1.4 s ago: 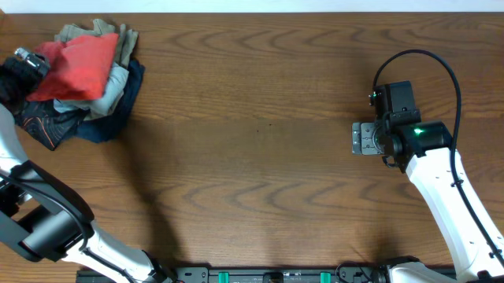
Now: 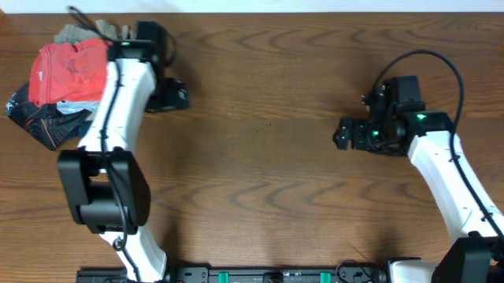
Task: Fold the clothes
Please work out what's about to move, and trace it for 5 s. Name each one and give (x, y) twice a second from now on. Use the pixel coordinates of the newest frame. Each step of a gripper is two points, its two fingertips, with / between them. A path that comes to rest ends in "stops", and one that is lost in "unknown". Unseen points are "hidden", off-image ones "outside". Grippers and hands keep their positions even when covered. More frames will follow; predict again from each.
robot's left gripper: (143, 114)/(181, 109) (163, 158)/(202, 151) (142, 149)/(185, 144) (127, 172)/(174, 168) (127, 172)/(174, 168) (127, 172)/(174, 168) (127, 172)/(174, 168) (127, 172)/(174, 168) (127, 172)/(174, 168) (127, 172)/(174, 168) (124, 175)/(171, 171)
robot's right gripper: (335, 139)/(370, 145) (352, 180)/(390, 191) (363, 172)/(404, 176) (371, 182)/(415, 182) (371, 183)/(415, 183) (370, 181)/(415, 175) (367, 157)/(412, 150) (365, 159)/(407, 157) stops

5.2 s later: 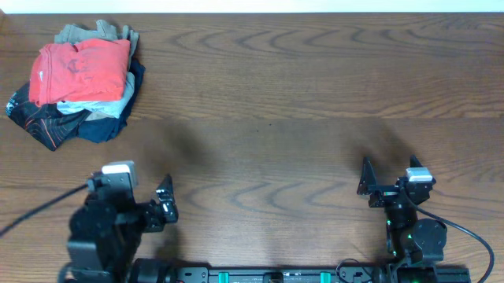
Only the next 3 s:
robot's left gripper: (125, 178)/(171, 175) (139, 165)/(179, 163) (137, 160)/(178, 158) stops

